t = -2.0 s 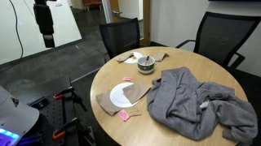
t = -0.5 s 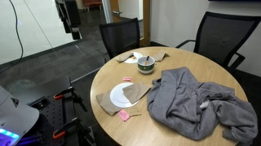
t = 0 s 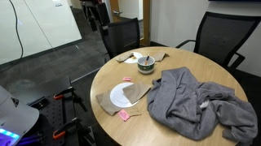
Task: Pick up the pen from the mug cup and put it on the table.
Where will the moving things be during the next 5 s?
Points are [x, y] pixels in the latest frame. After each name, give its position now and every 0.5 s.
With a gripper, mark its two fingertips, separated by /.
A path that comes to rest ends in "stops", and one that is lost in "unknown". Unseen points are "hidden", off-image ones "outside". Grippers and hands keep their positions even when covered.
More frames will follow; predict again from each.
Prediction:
orange and black pen: [146, 61] [146, 61] [146, 61] [146, 61] [146, 61] [146, 61] [146, 61] [146, 61] [146, 60] [146, 58] [146, 56]
gripper: [106, 35]/[95, 31] [122, 41]/[111, 37] [132, 45]/[121, 41] [141, 48]/[130, 44] [146, 52]/[136, 48] [148, 57]/[140, 53] [149, 60]/[143, 57] [149, 63]/[144, 60] [150, 64]/[145, 61] [149, 64]/[147, 63] [148, 59]/[147, 58]

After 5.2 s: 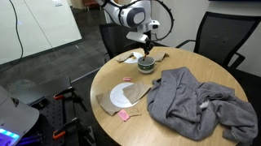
orange and black pen: [146, 55] [140, 48] [129, 49] [116, 54] [108, 61] [103, 66] [101, 70] [100, 75] [100, 79] stops
gripper: [148, 54]/[146, 54] [144, 44]/[142, 44] [131, 45]/[129, 45] [119, 52]/[117, 52] [110, 60]/[108, 60] [105, 64]/[103, 64] [103, 68]/[101, 68] [102, 73]/[100, 73] [102, 76]/[98, 76] [107, 71]/[97, 71] [111, 60]/[98, 61]

